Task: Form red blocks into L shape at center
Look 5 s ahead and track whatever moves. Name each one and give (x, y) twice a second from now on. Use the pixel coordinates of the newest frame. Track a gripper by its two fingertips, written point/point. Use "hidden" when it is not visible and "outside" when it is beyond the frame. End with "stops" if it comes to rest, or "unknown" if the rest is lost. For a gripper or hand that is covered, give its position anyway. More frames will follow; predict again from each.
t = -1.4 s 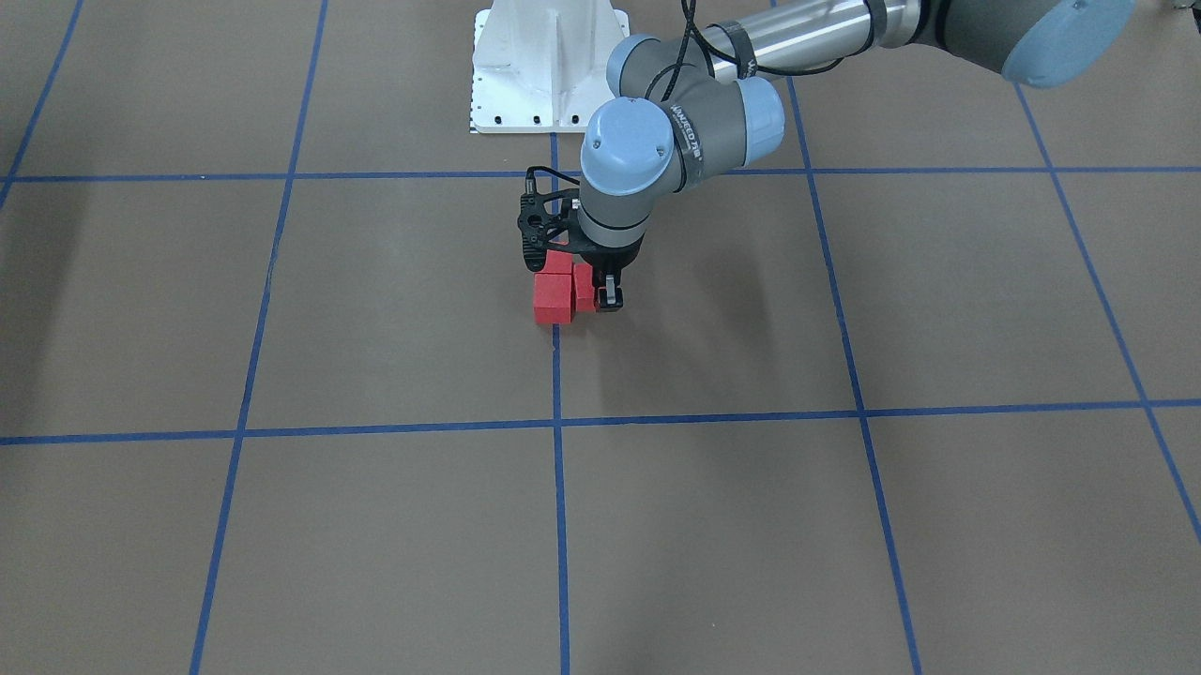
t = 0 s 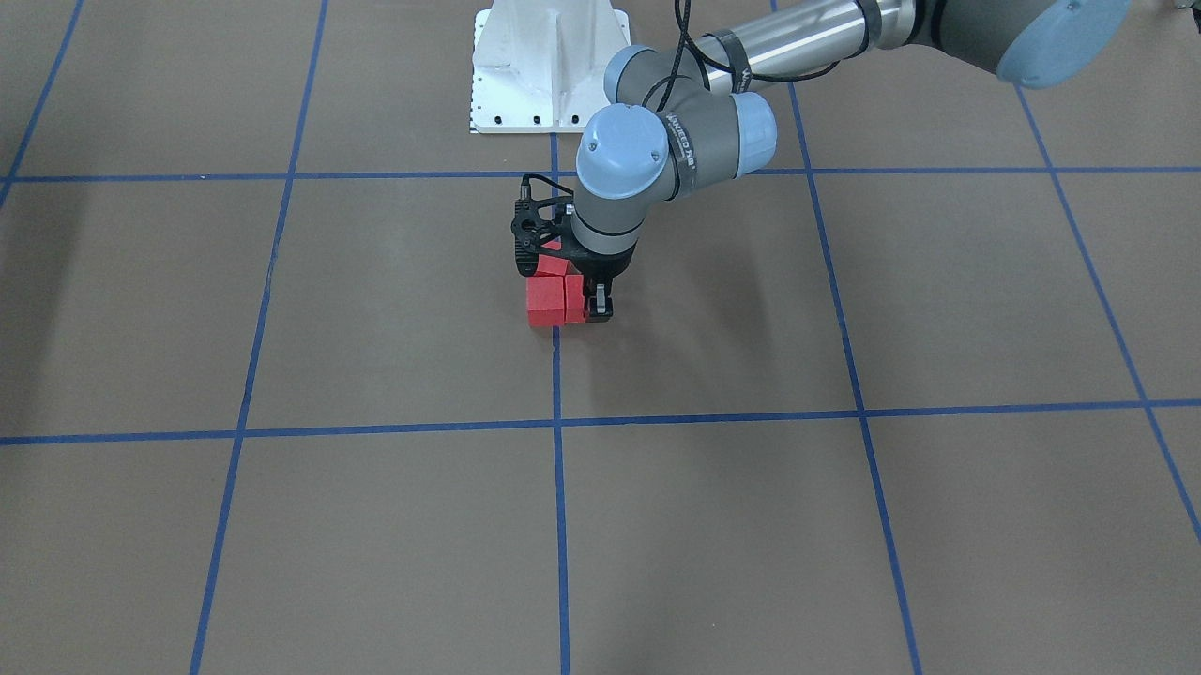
robot's left gripper: (587, 316)/(586, 282) (587, 319)/(586, 286) (588, 319)/(587, 286) (588, 319)/(587, 286) (588, 318)/(586, 285) (588, 320)/(587, 277) (587, 326)/(584, 267) (691, 370)/(674, 309) (959, 409)/(907, 351) outside/(1154, 302) outside

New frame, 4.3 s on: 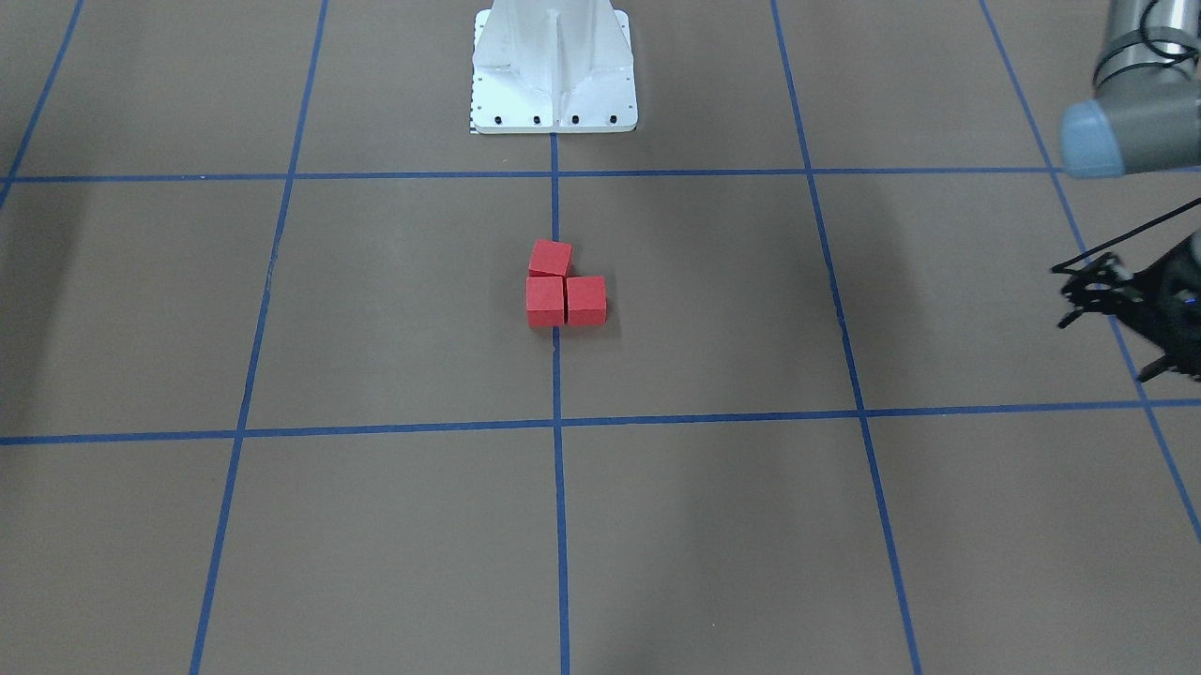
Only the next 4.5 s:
robot's left gripper: (1158, 370)/(1084, 322) outside outside stops

